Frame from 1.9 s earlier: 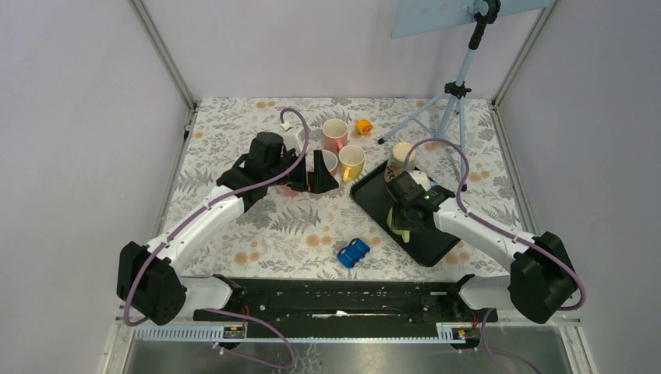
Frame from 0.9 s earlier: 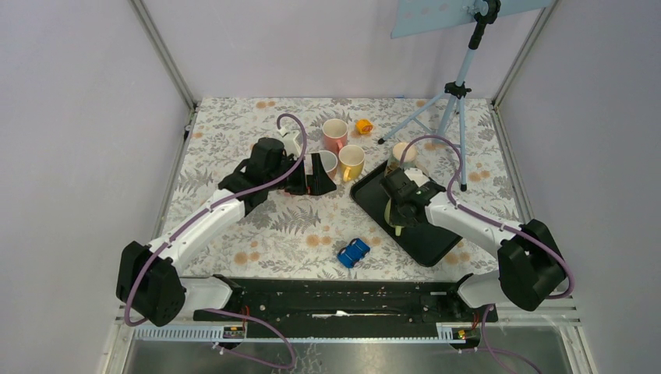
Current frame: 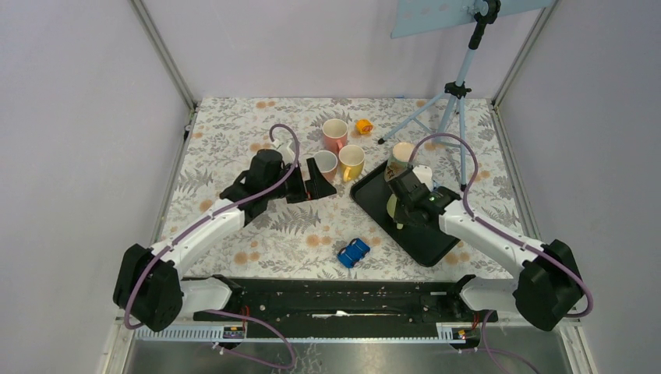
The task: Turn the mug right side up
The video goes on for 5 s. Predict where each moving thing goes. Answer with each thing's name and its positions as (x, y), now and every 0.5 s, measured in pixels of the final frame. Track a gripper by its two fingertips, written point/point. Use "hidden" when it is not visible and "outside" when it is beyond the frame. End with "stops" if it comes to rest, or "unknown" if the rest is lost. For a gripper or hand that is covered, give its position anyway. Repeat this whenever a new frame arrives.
light green mug: (400, 207) (382, 179) (351, 153) (343, 149) (336, 146) (330, 143) (329, 142) (331, 143) (325, 145) (297, 116) (271, 108)
robot's left gripper: (315, 194)/(336, 190) (328, 193)/(341, 184) (337, 185)/(339, 175) (341, 181)/(339, 173) (339, 173)/(337, 170) (339, 173)/(337, 168) (337, 171)/(337, 170) (337, 173)/(337, 172) (330, 174)/(331, 173) (304, 150)/(306, 149) (274, 135)/(277, 134)
robot's right gripper: (399, 217)/(404, 217) (381, 193)/(385, 194) (348, 168)/(351, 169) (335, 163)/(338, 165) (331, 162)/(333, 163) (328, 161)/(330, 162) (327, 161)/(329, 163) (327, 163)/(332, 166) (321, 167)/(334, 171) (330, 177)/(348, 180) (339, 185)/(363, 185)

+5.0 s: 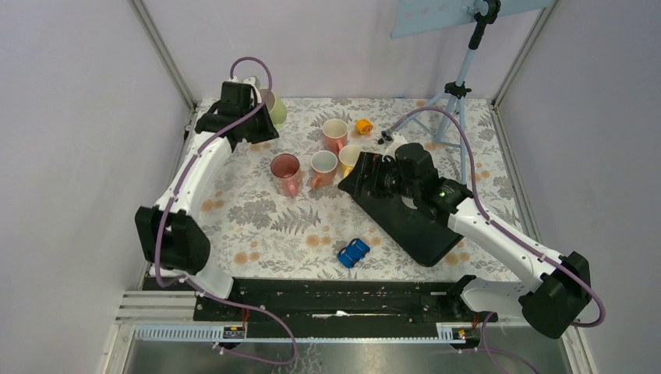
light green mug: (271, 108) (266, 117) (270, 131) (270, 131) (271, 131) (271, 131) (271, 131) hidden (271, 131) stops
robot's left gripper: (274, 135)/(277, 134) (268, 139)/(271, 139) (270, 154)/(273, 154) (270, 153)/(273, 153) (263, 152)/(280, 150) (250, 134)/(276, 130) (268, 132)/(297, 131) (295, 151)/(322, 154) (312, 160)/(338, 166) stops
robot's right gripper: (339, 185)/(363, 186) (345, 186)/(369, 185) (345, 186)/(369, 184) (345, 186)/(369, 184) (345, 185)/(369, 184) (345, 183)/(370, 182) (361, 179)/(389, 181) (410, 168)/(438, 180) (435, 170)/(458, 187) (431, 171)/(455, 187) (429, 179)/(451, 196)

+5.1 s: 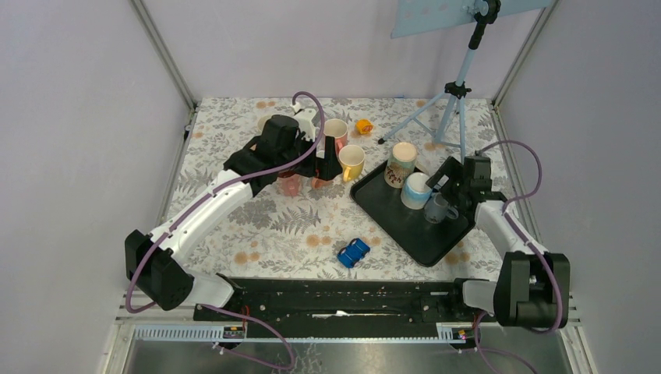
grey mug: (438, 209) (422, 216) (415, 219) (411, 216) (409, 214) (408, 213) (408, 212) (409, 212) (409, 212) (409, 209) (398, 194)
robot's left gripper: (316, 163)/(342, 170) (316, 164)/(342, 171) (317, 164)/(343, 171) (318, 166)/(343, 172) (316, 168)/(342, 174) (316, 170)/(341, 176) (316, 170)/(341, 176) (315, 171)/(341, 176) (314, 174)/(340, 179) (319, 186)/(342, 185) (326, 187)/(346, 183)
robot's right gripper: (428, 182)/(449, 199) (414, 196)/(435, 212) (397, 217)/(422, 230) (387, 216)/(415, 221) (398, 217)/(419, 221) (402, 217)/(414, 219) (404, 220)/(413, 222) (405, 221)/(412, 223) (407, 221)/(410, 221) (408, 217)/(411, 218) (395, 205)/(398, 206)

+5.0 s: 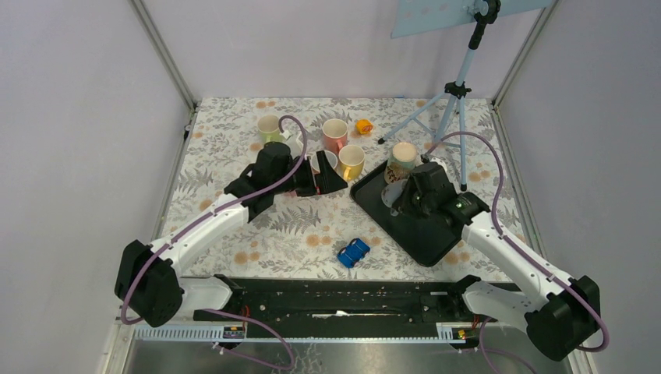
grey mug: (398, 194) (366, 164) (350, 147) (347, 146) (348, 145) (347, 145) (346, 146) (346, 147) stops
robot's left gripper: (326, 187)/(347, 184) (327, 181)/(340, 173) (340, 175)/(342, 165) (348, 170)/(347, 164) (349, 167)/(348, 163) (349, 168)/(348, 165) (349, 170)/(348, 166) (349, 171)/(348, 168) (348, 172)/(347, 168) (347, 172)/(346, 170) (344, 175)/(344, 173)
robot's right gripper: (395, 205)/(398, 206) (360, 173)/(363, 175) (346, 160)/(347, 162) (344, 161)/(345, 162) (344, 159)/(345, 161) (343, 160)/(344, 161) (343, 161)/(344, 163) (343, 162)/(344, 164) (342, 163)/(342, 164) stops

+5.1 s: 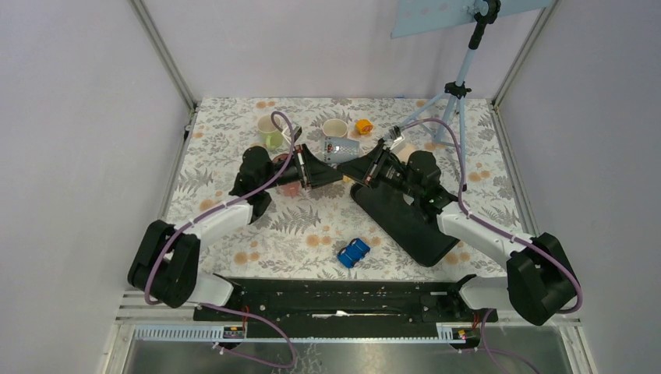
grey mug: (342, 151) (340, 154) (335, 152) (318, 140) (285, 135) (244, 137) (247, 149) (249, 157) stops
robot's left gripper: (343, 175)/(343, 174) (340, 177)/(341, 176) (338, 177)/(339, 177) (329, 164)/(331, 164) (283, 154)/(285, 153) (249, 161)/(253, 160) (249, 169)/(252, 168) (250, 176)/(253, 175) (253, 177)/(256, 176) (252, 178)/(258, 176) (240, 179)/(266, 173)
robot's right gripper: (337, 167)/(339, 168) (334, 168)/(337, 171) (333, 168)/(338, 172) (328, 176)/(338, 180) (335, 180)/(350, 182) (338, 187)/(357, 187) (343, 189)/(363, 188) stops

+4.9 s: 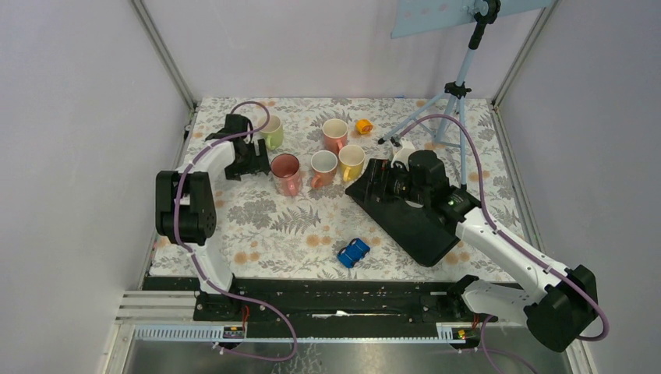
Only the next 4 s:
robot's left gripper: (241, 179)/(266, 173) (232, 170)/(260, 163) (226, 156)/(255, 149) (249, 151)/(278, 147) (282, 157)/(311, 159) (298, 171)/(325, 177) (299, 173)/(325, 179) stops
robot's right gripper: (346, 190)/(367, 189) (346, 190)/(367, 189) (353, 192)/(376, 193) (359, 186)/(384, 189) (378, 177)/(405, 183) (421, 166)/(446, 180) (420, 160)/(441, 176) (415, 172)/(433, 188) (406, 190)/(425, 205)

